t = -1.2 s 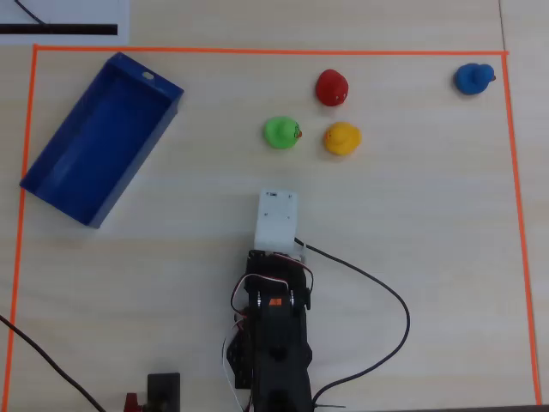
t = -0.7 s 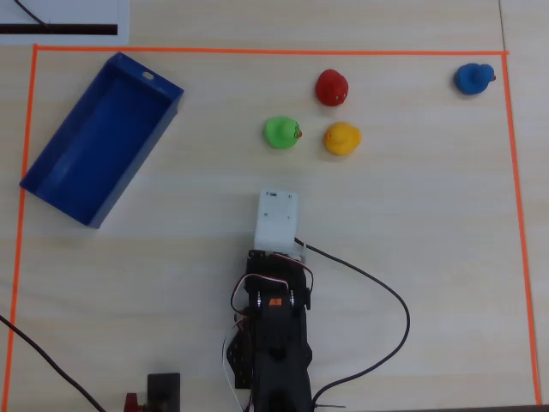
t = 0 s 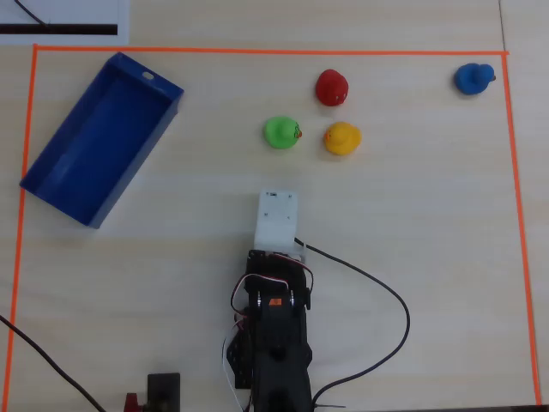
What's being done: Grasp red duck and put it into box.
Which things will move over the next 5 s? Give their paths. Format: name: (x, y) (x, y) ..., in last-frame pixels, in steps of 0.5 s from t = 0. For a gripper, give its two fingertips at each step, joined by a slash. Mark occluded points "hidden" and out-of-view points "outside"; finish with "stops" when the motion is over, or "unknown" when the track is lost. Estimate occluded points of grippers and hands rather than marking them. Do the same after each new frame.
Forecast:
gripper: (271, 257)/(266, 256) (271, 257)/(266, 256) (271, 257)/(266, 256) (271, 257)/(266, 256) (271, 257)/(266, 256) (270, 257)/(265, 256) (273, 257)/(247, 252) (284, 239)/(248, 230) (360, 117)/(313, 96) (352, 93)/(307, 82) (358, 85)/(316, 75)

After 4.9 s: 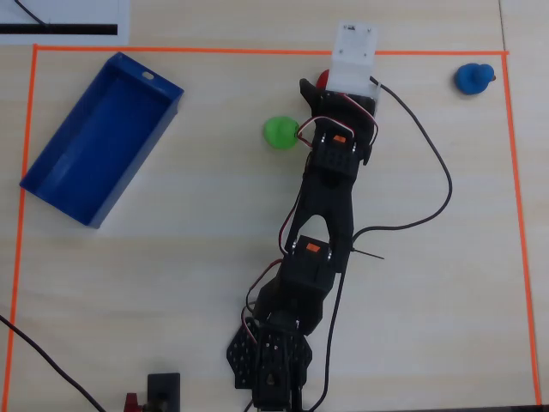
red duck: (331, 88) hidden hidden hidden (140, 161) (125, 169) (111, 178) (99, 185) stops
gripper: (354, 86)/(311, 77) (356, 93)/(316, 84) (356, 89)/(346, 86) (253, 100)/(245, 96) (130, 170)/(121, 167) (101, 167)/(93, 165) (112, 173)/(65, 168) (241, 168)/(241, 168) (274, 213)/(274, 213) (275, 244)/(275, 244) (275, 256)/(275, 256)

